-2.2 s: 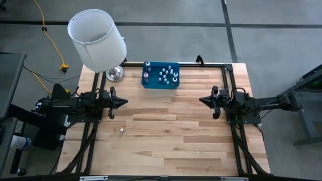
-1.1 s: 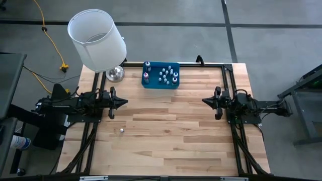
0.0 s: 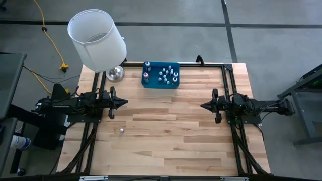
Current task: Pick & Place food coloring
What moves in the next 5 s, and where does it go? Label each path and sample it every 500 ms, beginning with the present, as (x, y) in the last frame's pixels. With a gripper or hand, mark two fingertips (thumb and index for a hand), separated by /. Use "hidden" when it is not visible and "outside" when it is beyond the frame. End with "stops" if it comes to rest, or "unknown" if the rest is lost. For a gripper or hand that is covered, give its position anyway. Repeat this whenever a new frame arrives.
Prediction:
robot's left gripper: (127, 101)/(127, 101) (128, 101)/(128, 101) (128, 101)/(128, 101) (127, 101)/(127, 101) (127, 104)/(127, 104) (122, 104)/(122, 104) (117, 108)/(116, 112) (108, 118)/(107, 122) (115, 125)/(113, 131) (121, 125)/(120, 131) (122, 125)/(121, 130)

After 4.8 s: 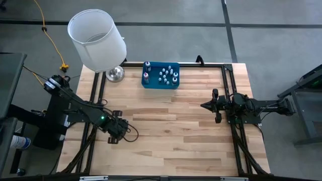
robot's left gripper: (122, 125)/(121, 131) (122, 125)/(121, 131) (122, 126)/(121, 132) (123, 127)/(122, 132) (123, 128)/(122, 131) (124, 131)/(124, 132) (134, 126)/(134, 127) (152, 103)/(153, 104) (162, 87)/(162, 88) (160, 79)/(161, 79) (157, 73)/(157, 74)

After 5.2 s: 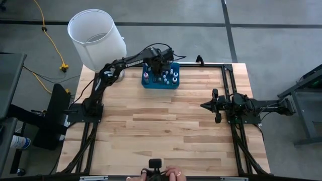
hand on the left: (144, 172)/(140, 177) (144, 169)/(140, 173) (144, 167)/(139, 169) (144, 166)/(140, 169) (144, 166)/(140, 169) (144, 165)/(139, 170) outside outside outside outside outside
hand on the right: (172, 174)/(167, 174) (171, 168)/(165, 169) (169, 164)/(164, 165) (169, 164)/(163, 165) (168, 164)/(163, 165) (166, 169)/(161, 169) outside outside outside outside outside
robot's left gripper: (158, 73)/(158, 74) (157, 75)/(156, 76) (156, 75)/(156, 76) (156, 77)/(156, 78) (157, 76)/(157, 79) (156, 72)/(155, 76) (164, 64)/(163, 68) (179, 79)/(179, 84) (185, 87)/(185, 90) (173, 90)/(173, 90) (148, 92)/(148, 92)

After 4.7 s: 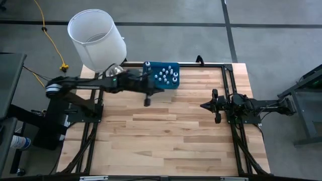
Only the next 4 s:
robot's left gripper: (164, 91)/(164, 91) (139, 94)/(139, 94) (128, 97)/(128, 97) (128, 103)/(128, 103) (129, 103)/(129, 103) (128, 105)/(128, 105) stops

